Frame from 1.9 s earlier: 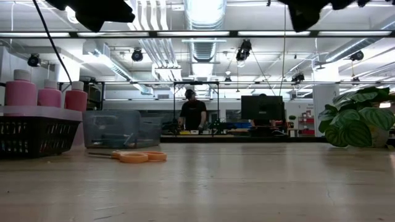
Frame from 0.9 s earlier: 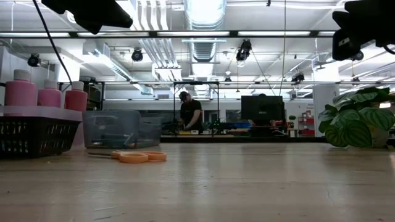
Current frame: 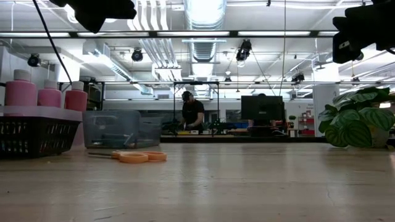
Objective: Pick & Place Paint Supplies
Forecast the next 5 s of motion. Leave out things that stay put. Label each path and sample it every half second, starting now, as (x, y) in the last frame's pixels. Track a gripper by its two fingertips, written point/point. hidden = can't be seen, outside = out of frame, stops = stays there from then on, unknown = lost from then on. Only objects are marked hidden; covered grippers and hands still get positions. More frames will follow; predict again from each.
orange-handled scissors: (129, 157) (129, 157) (129, 157) (129, 157) (129, 157) (129, 157) (129, 156) (128, 156) (128, 155) (138, 140) (139, 118)
robot's left gripper: (135, 14)/(132, 8) (144, 8)/outside (169, 56)/(170, 50) (168, 112)/(169, 111) (165, 121)/(158, 122) (166, 137)/(158, 139) (154, 149)/(145, 153) (152, 155)/(145, 158) (149, 156)/(149, 156) (152, 153)/(152, 153) (170, 120)/(169, 120)

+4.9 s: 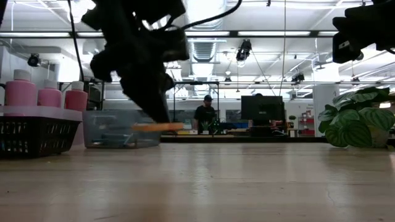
orange-handled scissors: (146, 127) (110, 82) (73, 36) (40, 73) (20, 96) hidden hidden hidden hidden hidden hidden
robot's left gripper: (168, 128)/(168, 128) (158, 90)/(158, 90) (105, 47)/(105, 46) (53, 61)/(53, 61) (43, 107)/(43, 107) (38, 121)/(38, 121) (38, 123)/(37, 126) (43, 120)/(41, 123) (118, 55)/(116, 53) outside outside

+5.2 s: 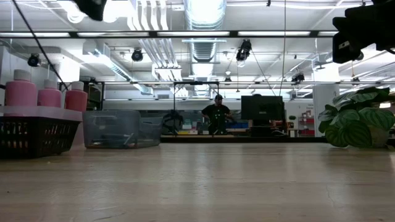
robot's left gripper: outside outside outside (31, 16)/(31, 16) stops

